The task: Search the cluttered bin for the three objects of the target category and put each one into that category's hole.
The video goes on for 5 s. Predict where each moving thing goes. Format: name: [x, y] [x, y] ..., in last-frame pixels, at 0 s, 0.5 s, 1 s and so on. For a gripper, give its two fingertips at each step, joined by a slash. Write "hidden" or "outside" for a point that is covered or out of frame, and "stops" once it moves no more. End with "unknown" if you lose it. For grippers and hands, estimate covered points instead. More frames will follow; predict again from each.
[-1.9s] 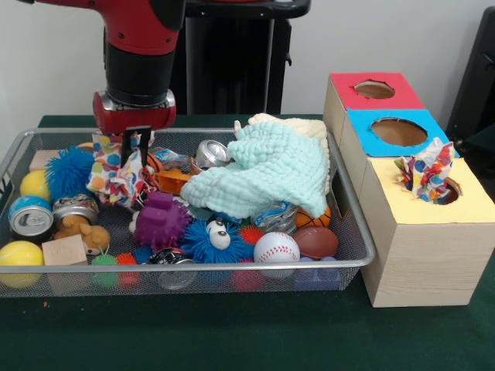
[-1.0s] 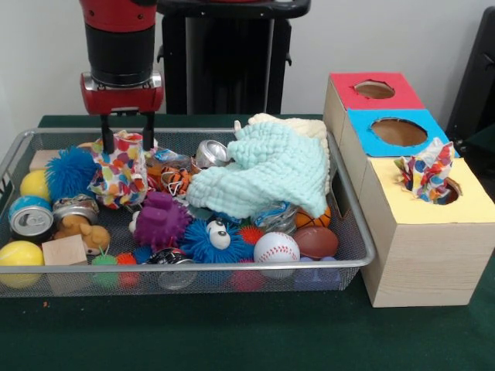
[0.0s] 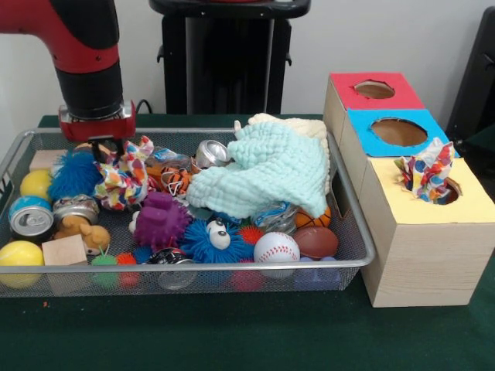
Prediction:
robot gripper: [101, 170]/[122, 168] [112, 172]/[121, 171] [101, 157]/[111, 156] [87, 82]/[98, 83] [92, 87]/[135, 87] [91, 114]/[134, 114] [95, 118]/[138, 117] [91, 126]/[137, 125] [88, 151]/[134, 150] [102, 175]/[146, 173] [122, 189]/[150, 187]

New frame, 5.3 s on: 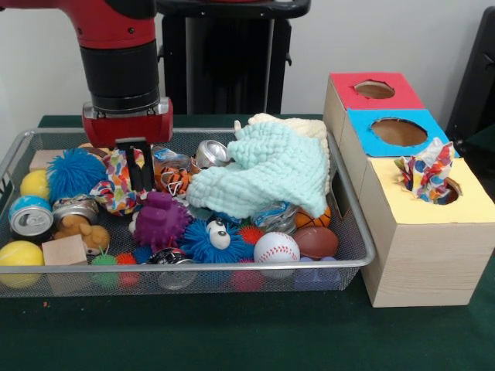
robot gripper: [137, 192]/[148, 191] [126, 180]/[144, 179] [95, 155]/[142, 153] [92, 131]/[137, 131] [118, 118]/[157, 115] [130, 143]/[169, 141] [137, 170]/[166, 168] [131, 168]/[141, 168] [124, 159]/[134, 159] [115, 120]/[127, 120] [104, 82]/[128, 82]

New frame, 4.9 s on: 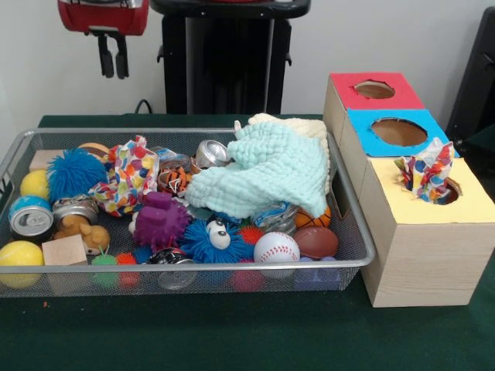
crumpled polka-dot paper: [127, 177] [127, 177] [127, 177] [126, 177] [125, 178] [123, 181] [123, 182] [124, 181] [123, 182] [122, 187] [117, 189]
purple spiky rubber toy: [161, 221] [161, 221] [161, 221] [160, 221] [160, 220] [158, 220] [157, 220] [157, 220] [157, 220] [153, 220] [142, 222]
robot gripper: [108, 77]/[123, 78] [95, 94]/[139, 95] [99, 129]/[143, 128] [109, 156]/[150, 153] [124, 175]/[158, 172] [139, 185]/[149, 183] [140, 184]/[153, 182] [129, 182]/[168, 181] [126, 184]/[165, 183] [127, 197]/[160, 195] [128, 200]/[142, 200]

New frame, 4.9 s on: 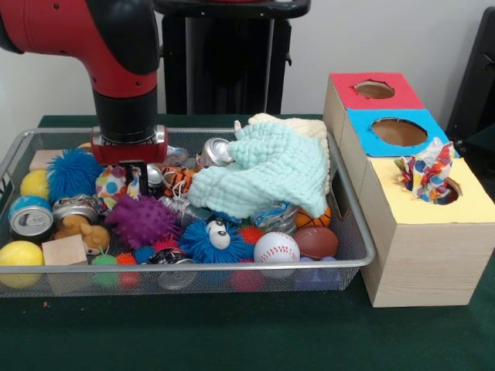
crumpled polka-dot paper: [118, 190] [114, 185] [104, 142] [117, 113] [192, 132] [265, 124] [319, 94] [365, 75] [425, 78] [457, 99] [438, 131]
robot gripper: [130, 203]/[144, 203] [125, 192]/[139, 191] [108, 124]/[125, 125] [121, 83]/[138, 83] [206, 93]/[224, 94] [285, 78]/[302, 77] [336, 45]/[354, 43] [380, 17]/[400, 15] [449, 10]/[466, 11] [488, 37]/[493, 39] [454, 91]/[467, 94]

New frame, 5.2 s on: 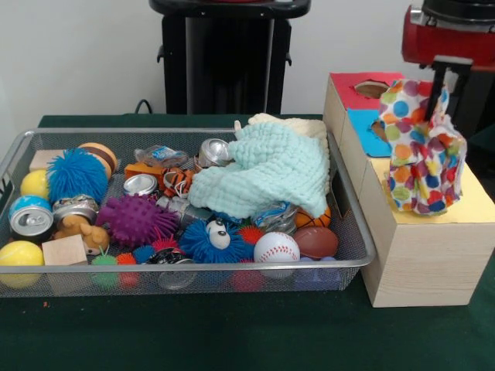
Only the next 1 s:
crumpled polka-dot paper: [422, 148] [408, 155] [409, 154]
robot gripper: [427, 121]/[446, 124] [408, 132]/[425, 136] [408, 131]/[425, 134]

